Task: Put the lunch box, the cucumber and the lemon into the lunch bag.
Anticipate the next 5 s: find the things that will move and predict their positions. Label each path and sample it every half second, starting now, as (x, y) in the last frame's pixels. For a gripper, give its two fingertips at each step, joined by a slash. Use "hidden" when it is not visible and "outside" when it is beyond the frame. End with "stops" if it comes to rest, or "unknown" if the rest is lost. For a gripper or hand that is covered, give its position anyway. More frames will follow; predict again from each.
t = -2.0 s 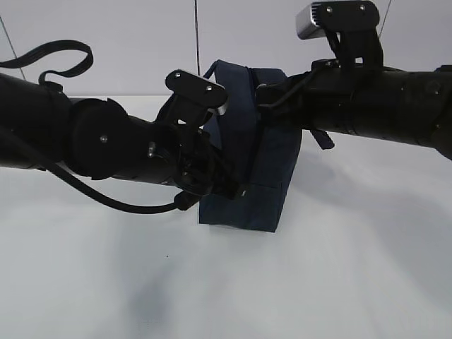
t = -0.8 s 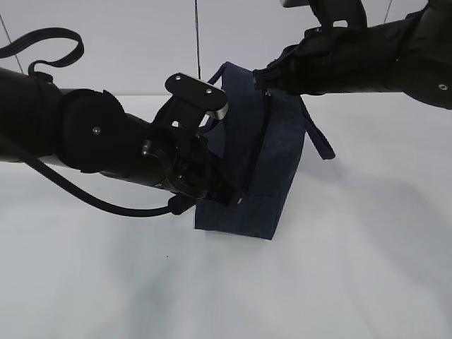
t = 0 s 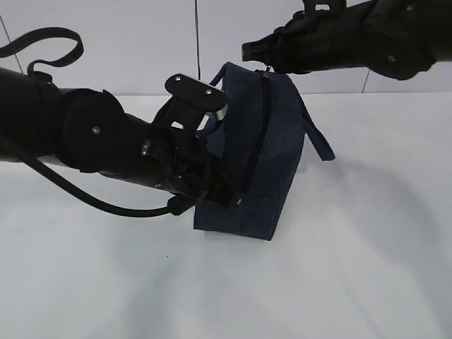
navy lunch bag: (249, 151) (249, 151) (249, 151) (251, 151) (254, 151) (254, 151) (252, 150) (250, 150) (246, 150) (239, 157) (232, 164)
robot's left gripper: (231, 182)/(231, 183) (231, 183)/(231, 183) (231, 183)/(232, 183) (232, 182)/(232, 182) (231, 182)/(242, 187) (209, 155)/(237, 159) (218, 93)/(245, 94) (232, 77)/(258, 77) (239, 111)/(246, 112) (228, 133)/(229, 133) (218, 142)/(219, 142)
robot's right gripper: (261, 57)/(262, 57) (254, 52)/(254, 52) (250, 53)/(250, 53) (260, 53)/(260, 53) (263, 53)/(263, 53) (263, 52)/(264, 52) (265, 50)/(266, 50) (265, 50)/(266, 50) (265, 50)/(266, 50) (268, 53)/(269, 53) (266, 66)/(266, 66)

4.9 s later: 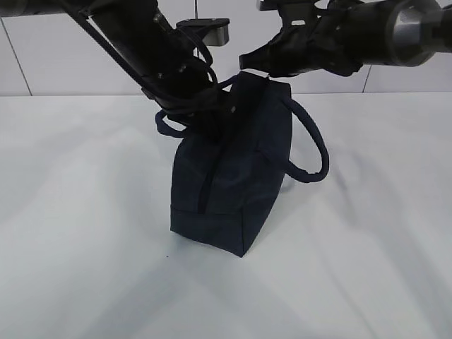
navy lunch bag: (233, 163) (226, 167) (223, 170) (222, 172) (232, 163) (232, 163) (229, 162) (227, 160) (223, 160) stops
robot's left gripper: (220, 141)/(221, 141) (211, 141)/(211, 141) (208, 144)/(209, 144) (207, 144)/(208, 144) (199, 102)/(219, 107) (219, 90)/(240, 93) (238, 100)/(255, 102) (245, 100)/(245, 100) (242, 99)/(242, 99) (237, 101)/(237, 101) (236, 101)/(236, 101)
robot's right gripper: (266, 62)/(266, 62) (269, 71)/(269, 71) (271, 82)/(271, 82) (271, 83)/(271, 83) (284, 73)/(285, 73) (284, 74)/(284, 74) (283, 73)/(283, 73) (283, 73)/(283, 73) (283, 80)/(284, 80) (285, 89)/(285, 89) (285, 95)/(285, 95)

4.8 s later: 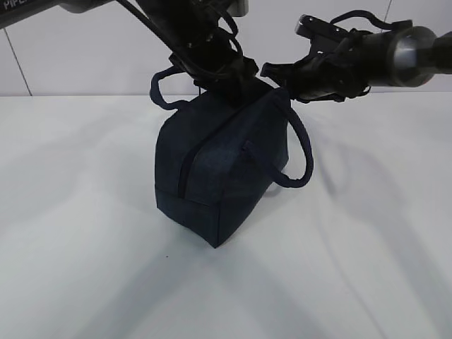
navy lunch bag: (221, 161) (221, 162) (221, 162) (220, 163) (220, 164) (218, 166) (215, 168) stops
robot's left gripper: (237, 101)/(237, 101) (235, 101)/(235, 101) (235, 101)/(235, 101) (235, 105)/(235, 105) (235, 105)/(235, 105) (235, 106)/(235, 106) (222, 113)/(233, 115) (219, 90)/(242, 96) (217, 79)/(241, 82) (195, 37)/(222, 41) (163, 28)/(192, 31)
robot's right gripper: (285, 92)/(286, 92) (284, 98)/(284, 98) (285, 98)/(285, 98) (286, 96)/(286, 96) (285, 100)/(285, 101) (290, 97)/(293, 98) (311, 63)/(330, 65) (361, 51)/(378, 41) (398, 65)/(416, 58) (376, 74)/(397, 70) (411, 8)/(446, 4)

